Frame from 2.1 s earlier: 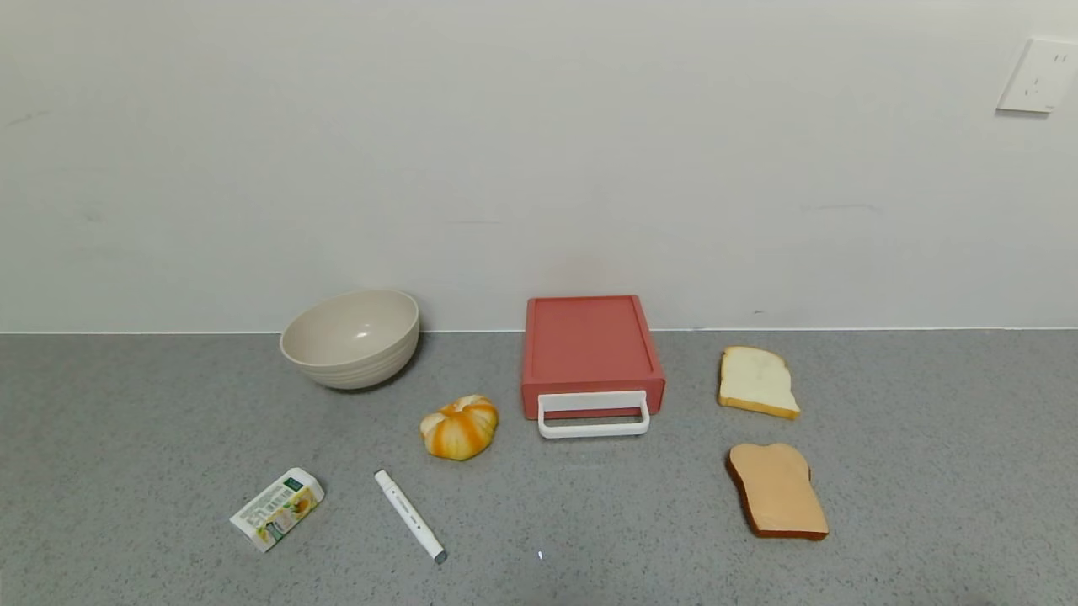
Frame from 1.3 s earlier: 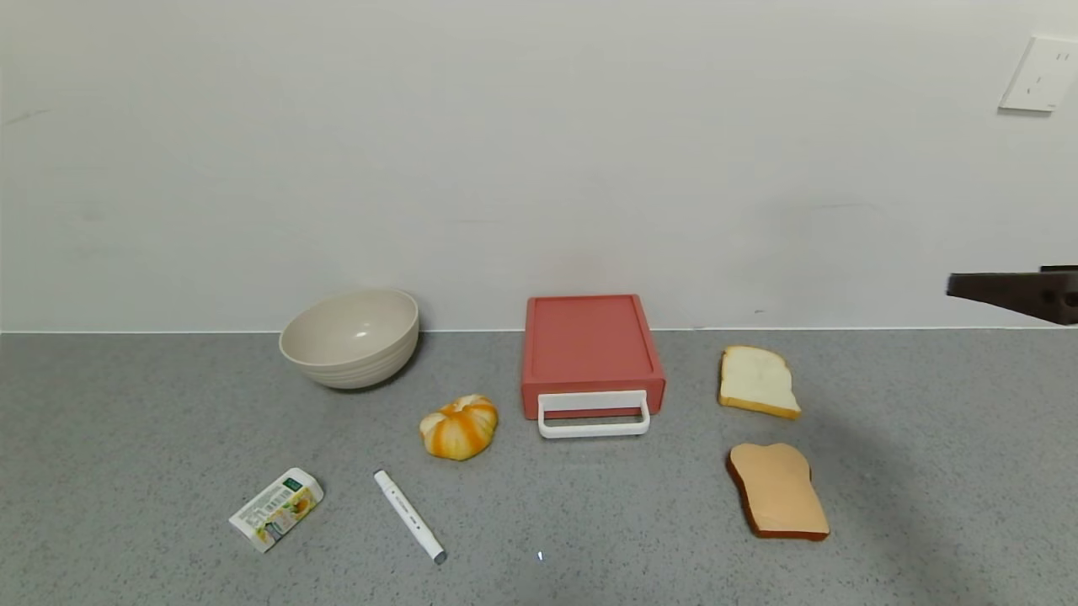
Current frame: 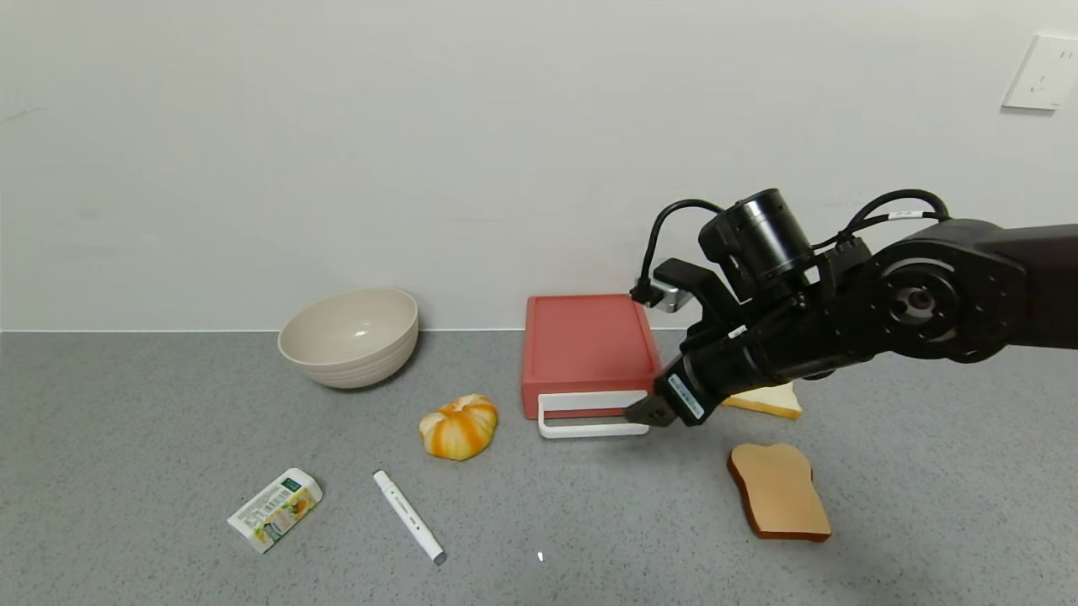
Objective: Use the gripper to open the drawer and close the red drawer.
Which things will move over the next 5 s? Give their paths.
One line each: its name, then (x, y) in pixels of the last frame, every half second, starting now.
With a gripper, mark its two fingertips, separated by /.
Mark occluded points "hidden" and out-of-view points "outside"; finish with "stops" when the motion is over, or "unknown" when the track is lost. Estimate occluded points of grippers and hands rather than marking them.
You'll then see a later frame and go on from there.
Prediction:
red drawer with white handle: (593, 370) (593, 370) (593, 370) (593, 370) (593, 370) (593, 370) (593, 370) (593, 373) (593, 386) (596, 405) (599, 424)
robot's right gripper: (629, 417)/(681, 366) (592, 435)/(638, 380) (550, 456)/(597, 403) (541, 476)/(587, 423) (529, 468)/(575, 417) (527, 461)/(572, 412) (524, 464)/(571, 418) (519, 477)/(571, 433) (519, 501)/(576, 459) (514, 529)/(579, 489) (516, 557)/(587, 516)

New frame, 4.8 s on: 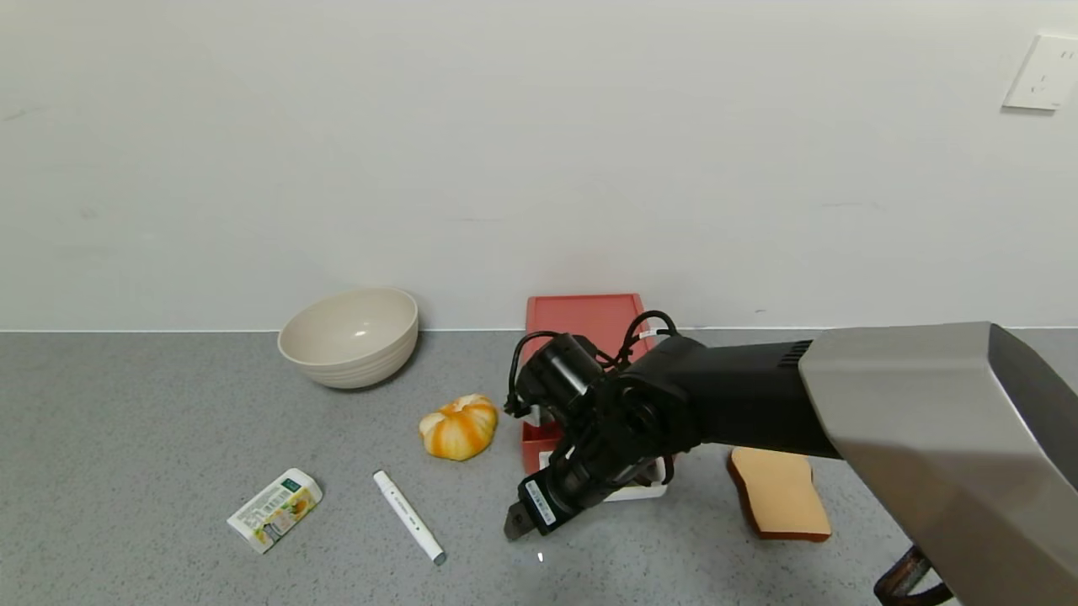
red drawer with white handle: (598, 416) (600, 436) (600, 450) (600, 462) (601, 470) stops
robot's right gripper: (517, 547)/(585, 506) (513, 577)/(587, 532) (499, 592)/(578, 549) (494, 598)/(575, 555) outside/(577, 562) outside/(577, 560) (508, 573)/(594, 517) (608, 491)/(680, 430) (716, 403)/(784, 371) (742, 386)/(810, 363) (737, 392)/(806, 369)

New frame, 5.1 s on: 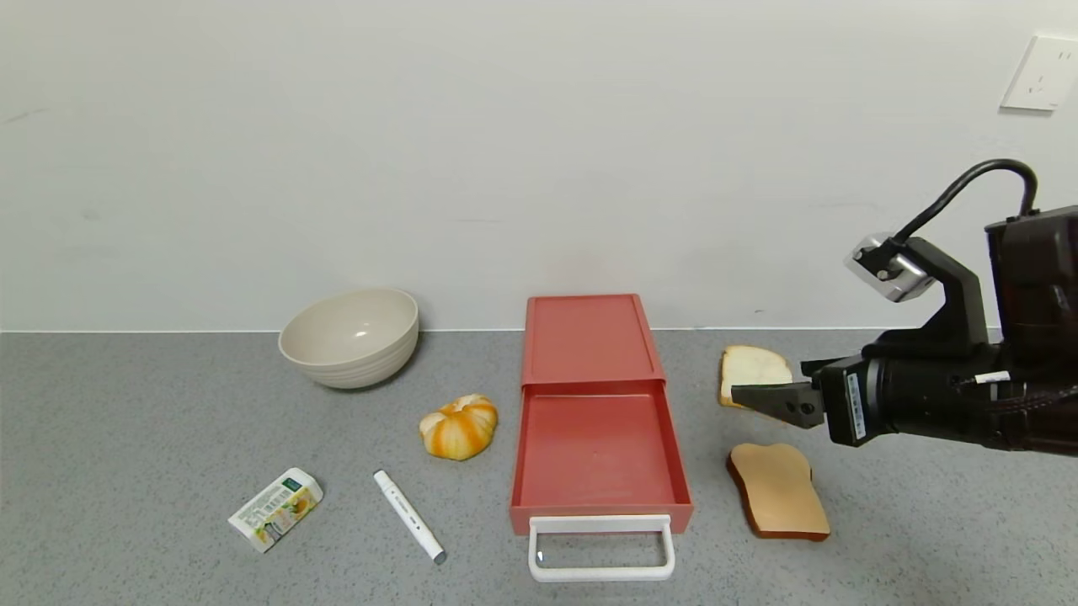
red drawer with white handle: (601, 476) (601, 476) (601, 476) (601, 476) (601, 476) (601, 476) (601, 475) (596, 464) (595, 448) (594, 431) (593, 408)
robot's right gripper: (736, 398)/(805, 375) (701, 463)/(788, 451) (645, 523)/(739, 511) (624, 558)/(716, 546) (604, 543)/(692, 537) (597, 539)/(683, 534) (596, 527)/(680, 524) (582, 511)/(664, 510) (580, 493)/(660, 495) (579, 469)/(655, 474) (578, 442)/(650, 448)

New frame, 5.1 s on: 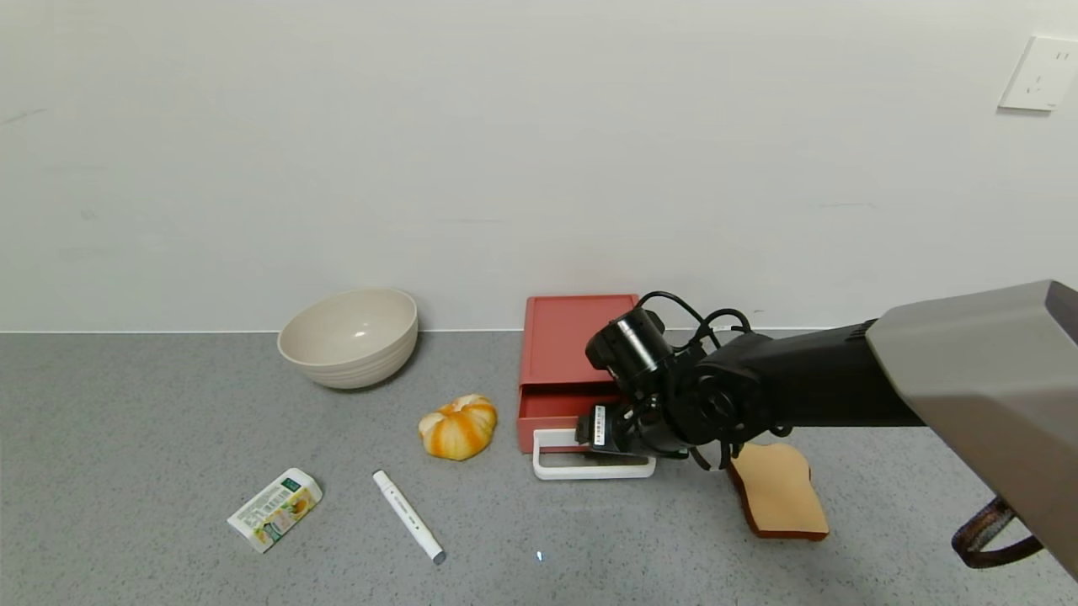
red drawer with white handle: (593, 402) (593, 386) (593, 375) stops
robot's right gripper: (580, 436)/(650, 443) (579, 419)/(647, 425) (579, 409)/(644, 415) (579, 406)/(645, 413) (581, 405)/(647, 411) (593, 390)/(667, 390) (664, 375)/(752, 358) (835, 400)/(921, 359) outside outside outside

